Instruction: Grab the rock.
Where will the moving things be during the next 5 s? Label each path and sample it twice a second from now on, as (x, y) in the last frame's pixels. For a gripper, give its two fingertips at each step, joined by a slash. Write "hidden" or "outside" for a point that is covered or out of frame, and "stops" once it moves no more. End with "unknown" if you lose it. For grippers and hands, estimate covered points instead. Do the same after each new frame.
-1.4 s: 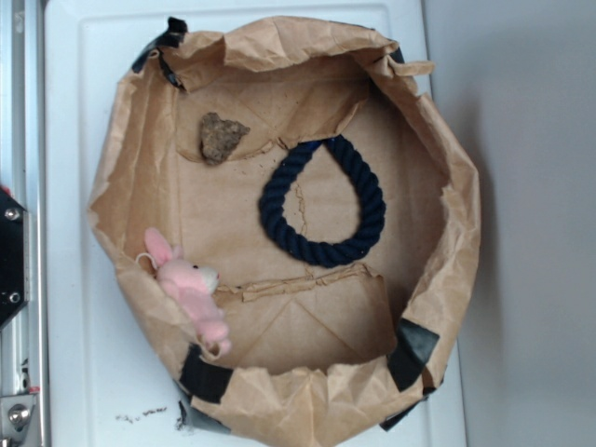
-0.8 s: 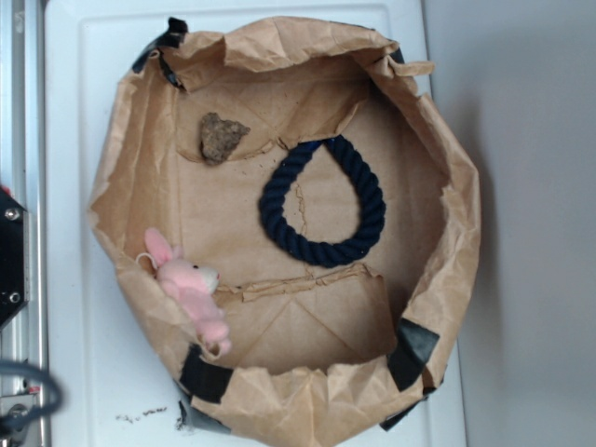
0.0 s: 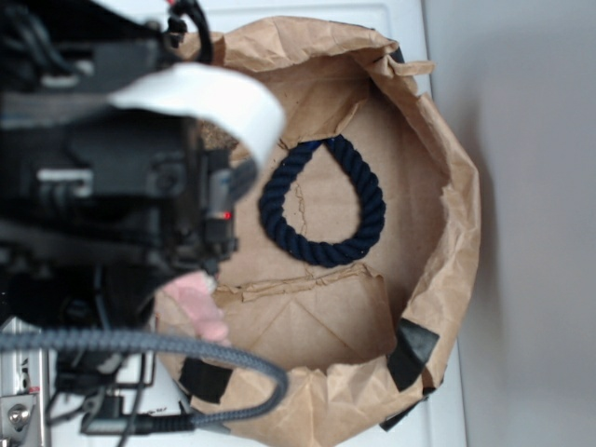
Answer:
robot's right gripper: (164, 230)/(144, 372) (169, 232)/(148, 372) (332, 196)/(322, 305) (314, 171)/(283, 262) (317, 164)/(286, 255) (316, 151)/(283, 237) (296, 113)/(259, 190) (255, 100)/(215, 179) (251, 151)/(207, 234) (270, 164)/(230, 247) (290, 131)/(252, 208)

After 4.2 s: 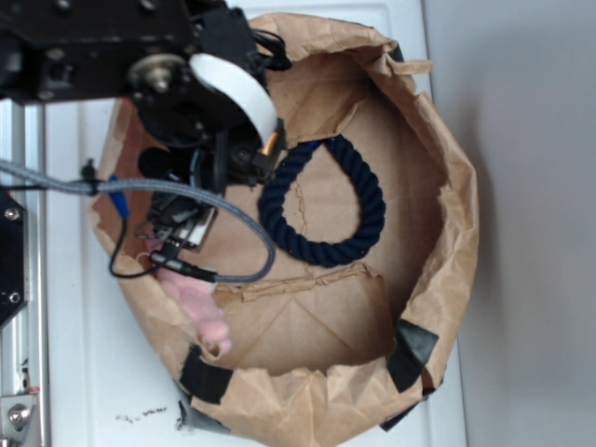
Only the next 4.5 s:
brown rock: hidden hidden (222, 138) (222, 138) (222, 138) (222, 138) (219, 146) (214, 167) (213, 179) (229, 173)
robot's right gripper: (256, 161)/(213, 245) (282, 160)/(242, 239) (297, 119)/(259, 194) (280, 94)/(239, 164) (249, 106)/(207, 173) (255, 116)/(216, 185) (248, 132)/(209, 200) (233, 171)/(200, 223) (236, 181)/(203, 229) (250, 182)/(213, 236)

